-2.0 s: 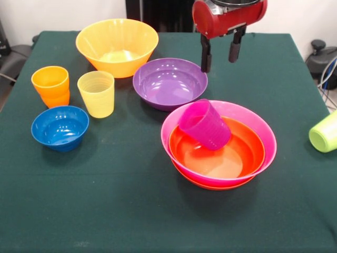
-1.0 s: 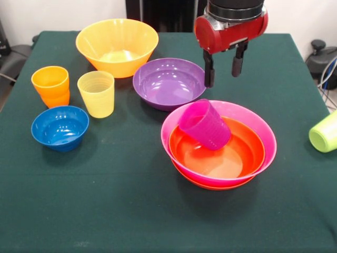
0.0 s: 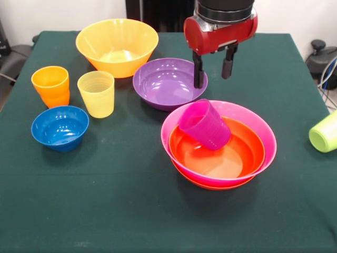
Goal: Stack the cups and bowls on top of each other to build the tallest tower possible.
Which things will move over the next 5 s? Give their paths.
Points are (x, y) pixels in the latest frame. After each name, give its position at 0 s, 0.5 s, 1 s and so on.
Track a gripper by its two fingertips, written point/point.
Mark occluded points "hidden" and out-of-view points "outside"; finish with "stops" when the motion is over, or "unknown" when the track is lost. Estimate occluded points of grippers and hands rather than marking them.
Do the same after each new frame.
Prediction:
gripper: (226, 78)/(206, 85) (224, 81)/(203, 88) (222, 81)/(201, 88) (215, 82)/(193, 89) (215, 82)/(193, 89) (217, 81)/(195, 88) (221, 82)/(200, 89) (217, 84)/(196, 91) (207, 89)/(186, 95) (207, 97)/(186, 103) (216, 94)/(195, 100)

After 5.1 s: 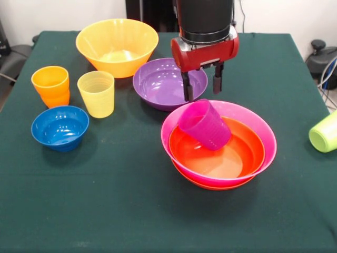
magenta plastic cup: (205, 125) (205, 125) (205, 125) (207, 126) (207, 126) (209, 126) (209, 127) (217, 125) stops
gripper: (217, 92)/(197, 99) (220, 85)/(200, 92) (230, 88)/(210, 96) (233, 88)/(213, 96) (233, 88)/(213, 96) (240, 89)/(220, 96) (244, 92)/(223, 100) (243, 94)/(222, 102) (246, 92)/(223, 100) (245, 89)/(222, 97) (244, 89)/(221, 97)

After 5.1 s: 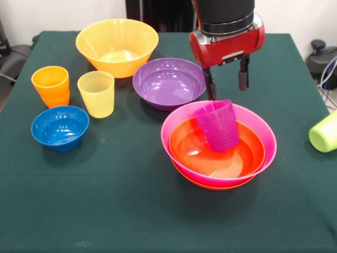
gripper: (243, 89)/(221, 97) (239, 90)/(216, 97) (234, 93)/(212, 100) (234, 97)/(213, 103) (233, 97)/(212, 103) (231, 96)/(210, 103) (232, 96)/(211, 102) (237, 97)/(217, 103) stops

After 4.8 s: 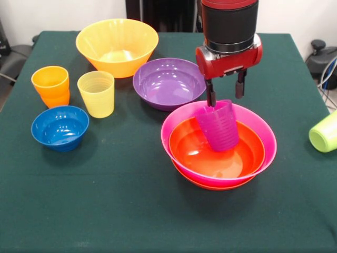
magenta plastic cup: (217, 125) (217, 125) (220, 127) (227, 131) stops
gripper: (239, 97)/(219, 104) (243, 98)/(223, 104) (250, 109)/(228, 116) (257, 119)/(235, 127) (267, 118)/(245, 126) (270, 112)/(248, 121) (266, 91)/(243, 101) (240, 60)/(215, 69) (203, 30)/(177, 38) outside outside

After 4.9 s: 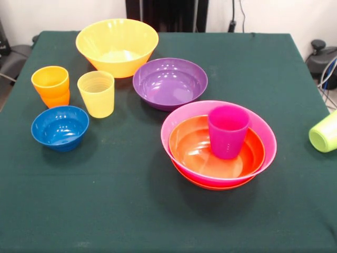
gripper: outside outside outside outside outside outside outside outside/(183, 1) (213, 10)/(194, 13) (200, 22)/(182, 23) (185, 38)/(169, 39)

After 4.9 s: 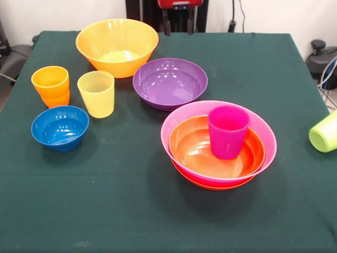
large yellow bowl: (117, 47) (117, 47) (118, 49) (116, 56) stops
purple bowl: (170, 84) (170, 84) (170, 84) (176, 87) stops
gripper: (189, 35)/(172, 36) (166, 47)/(149, 48) (152, 57)/(136, 59) (160, 64)/(143, 67) (171, 56)/(153, 61) (170, 52)/(151, 57) (167, 48)/(148, 53) (176, 41)/(156, 47) (161, 26)/(139, 29) (118, 9)/(93, 9) (72, 17)/(46, 14)

